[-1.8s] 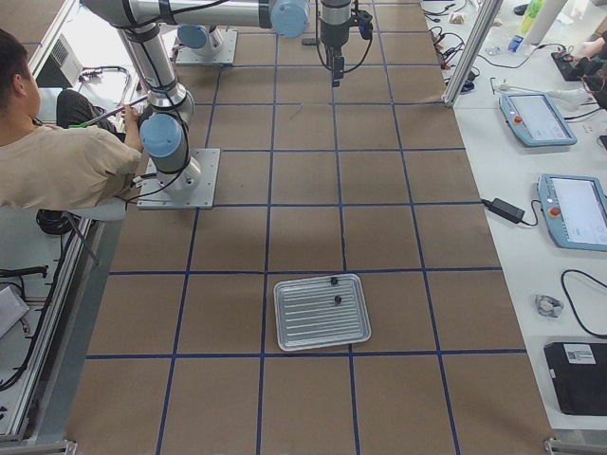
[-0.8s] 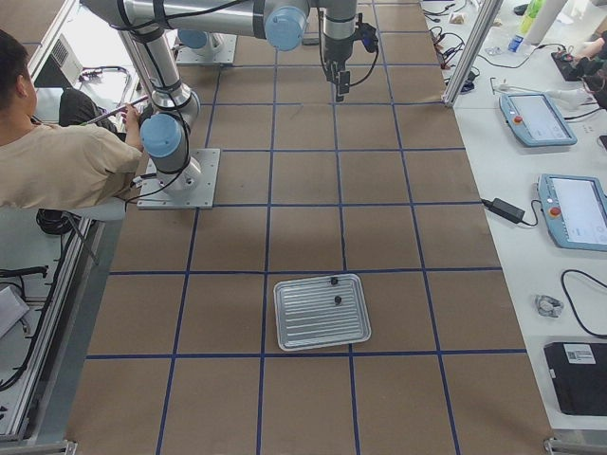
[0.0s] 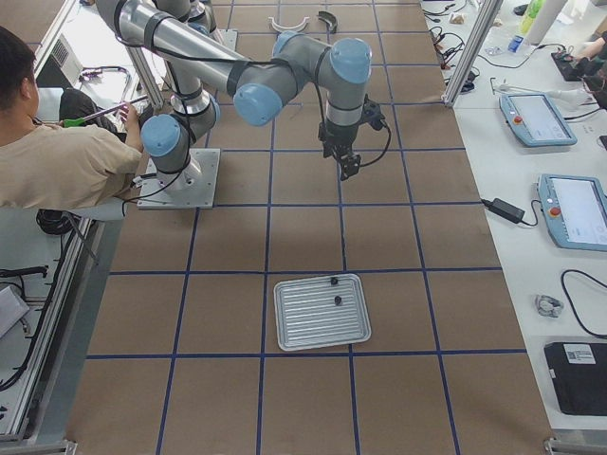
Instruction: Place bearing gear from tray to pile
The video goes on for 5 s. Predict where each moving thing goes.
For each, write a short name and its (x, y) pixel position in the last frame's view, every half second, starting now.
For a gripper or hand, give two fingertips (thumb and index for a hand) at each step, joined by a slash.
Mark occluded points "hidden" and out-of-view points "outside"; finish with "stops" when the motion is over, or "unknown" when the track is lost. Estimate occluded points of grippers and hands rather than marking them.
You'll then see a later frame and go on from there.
robot's right gripper: (329, 175)/(346, 196) (327, 252)/(345, 277) (331, 283)/(350, 308) (332, 285)/(350, 310) (330, 285)/(346, 308) (331, 287)/(344, 308) (332, 291)/(342, 306) (334, 294)/(341, 305) (335, 296)/(339, 302) (339, 294)/(343, 301) (357, 244)/(361, 251)

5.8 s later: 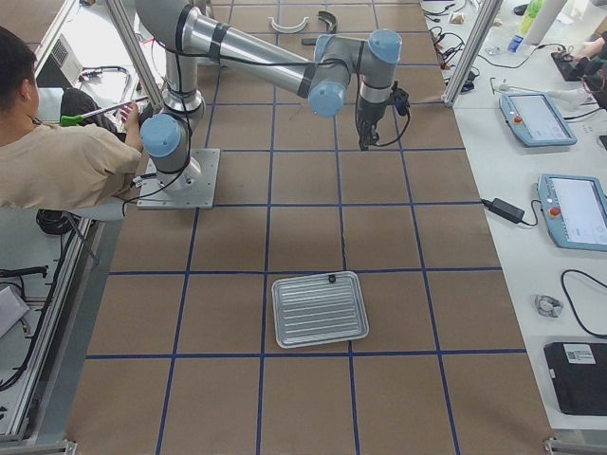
small black bearing gear: (364, 148) (349, 127) (333, 107) (318, 87) (318, 87) (318, 87) hidden hidden hidden (318, 87) (317, 74)
hand on the left: (126, 112)/(130, 103) (124, 116)/(125, 107) (121, 119)/(120, 111) (119, 123)/(115, 115) (108, 105)/(95, 99) (97, 88)/(76, 84) (83, 88)/(60, 85) (69, 87)/(45, 87) (61, 90)/(38, 88) (56, 96)/(37, 90) (55, 98)/(36, 92)
robot's left gripper: outside outside outside outside outside/(322, 1) (327, 22)/(327, 34) (320, 64)/(320, 77) (314, 80)/(313, 94) (317, 84)/(317, 95) (318, 88)/(318, 93) (322, 81)/(322, 84)
robot's right gripper: (358, 130)/(359, 135) (339, 92)/(339, 95) (321, 84)/(321, 88) (313, 85)/(312, 92) (320, 83)/(322, 96) (338, 100)/(346, 114) (346, 115)/(354, 128) (352, 117)/(359, 135) (355, 136)/(366, 155) (344, 181)/(361, 201) (330, 222)/(357, 237)

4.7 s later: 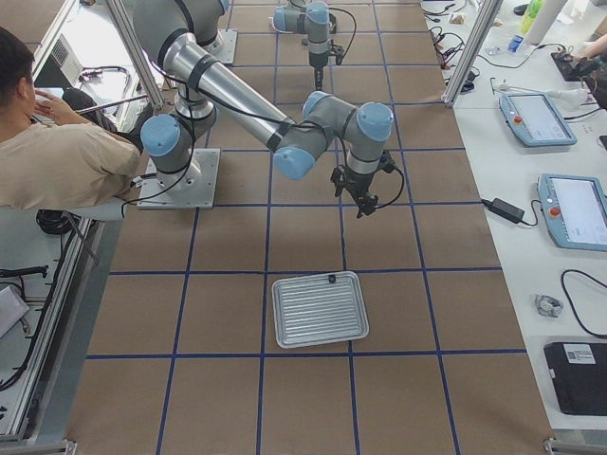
small black bearing gear: (318, 87) (317, 67) (317, 48) (316, 33) (311, 34) (306, 35) stops
robot's left gripper: (318, 88)/(318, 92) (324, 73)/(324, 76) (323, 45)/(323, 48) (314, 31)/(313, 34) (305, 34)/(304, 36) (307, 29)/(305, 34) (313, 15)/(309, 27) (323, 2)/(320, 14) outside/(322, 1) stops
robot's right gripper: (339, 195)/(359, 215) (326, 234)/(355, 246) (322, 269)/(352, 274) (319, 277)/(345, 282) (321, 281)/(344, 285) (322, 280)/(343, 283) (321, 281)/(342, 284) (321, 280)/(342, 283) (322, 280)/(343, 281) stops

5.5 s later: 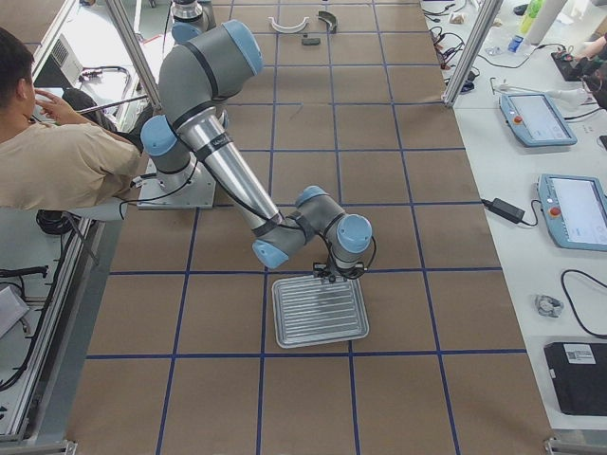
small black bearing gear: (332, 279) (329, 279) (330, 268) (331, 257) (331, 224) (332, 164) (326, 120) (315, 96) (311, 95) (307, 95) (303, 95)
hand on the left: (53, 98)/(36, 91) (53, 98)/(35, 90) (53, 98)/(35, 92) (53, 99)/(36, 94) (53, 100)/(36, 96) (54, 101)/(37, 100) (54, 103)/(38, 103) (55, 104)/(40, 105) stops
robot's left gripper: outside/(325, 3) outside/(324, 3) outside/(324, 2) outside/(324, 2) outside/(325, 2) outside/(325, 2) outside/(325, 2) outside/(325, 2) outside/(324, 2) outside/(324, 3) (318, 8)/(318, 21)
robot's right gripper: (323, 278)/(343, 278) (325, 279)/(340, 279) (329, 278)/(337, 279) (331, 270)/(338, 272) (326, 225)/(332, 228) (330, 158)/(334, 162) (325, 115)/(327, 120) (312, 90)/(314, 94) (305, 84)/(307, 89) (317, 82)/(321, 97) (338, 95)/(343, 112)

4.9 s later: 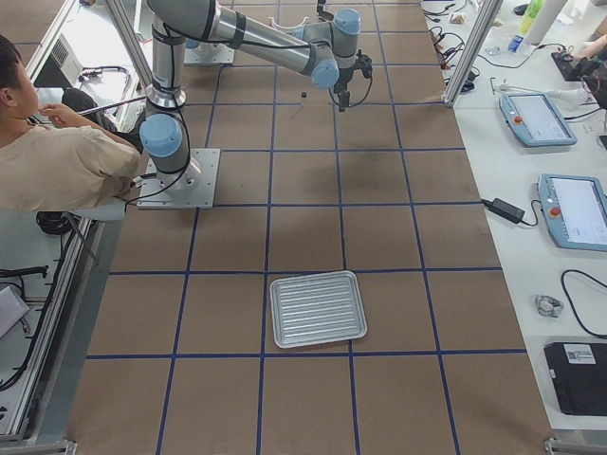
hand on the left: (56, 107)/(40, 108) (81, 110)/(71, 106) (107, 112)/(101, 105) (118, 114)/(117, 106) (120, 115)/(119, 107) (119, 116)/(117, 108) stops
robot's left gripper: (318, 4)/(318, 16) (314, 45)/(314, 59) (302, 75)/(303, 89) (297, 85)/(298, 99) (300, 87)/(301, 102) (302, 88)/(303, 101) (303, 94)/(304, 97) (307, 85)/(308, 89) (312, 58)/(312, 61) (317, 33)/(317, 36) (318, 30)/(318, 33)
robot's right gripper: (336, 95)/(341, 112) (343, 81)/(349, 99) (341, 61)/(349, 78) (335, 58)/(343, 76) (329, 64)/(335, 82) (333, 64)/(336, 82) (333, 61)/(334, 80) stops

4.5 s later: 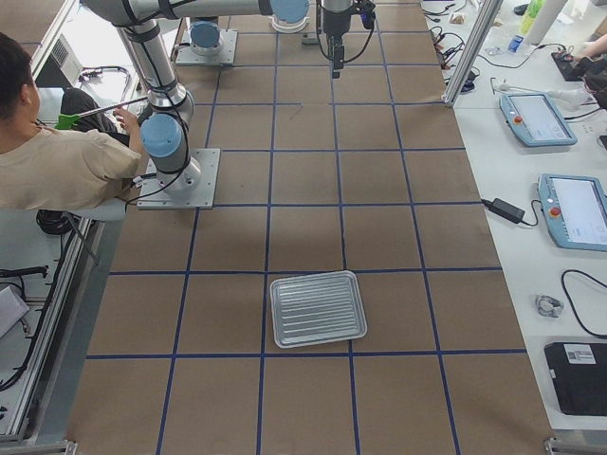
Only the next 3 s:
robot's left gripper: (317, 32)/(317, 35) (318, 30)/(318, 33) (318, 32)/(318, 35) (317, 30)/(317, 37) (322, 16)/(322, 26) outside outside

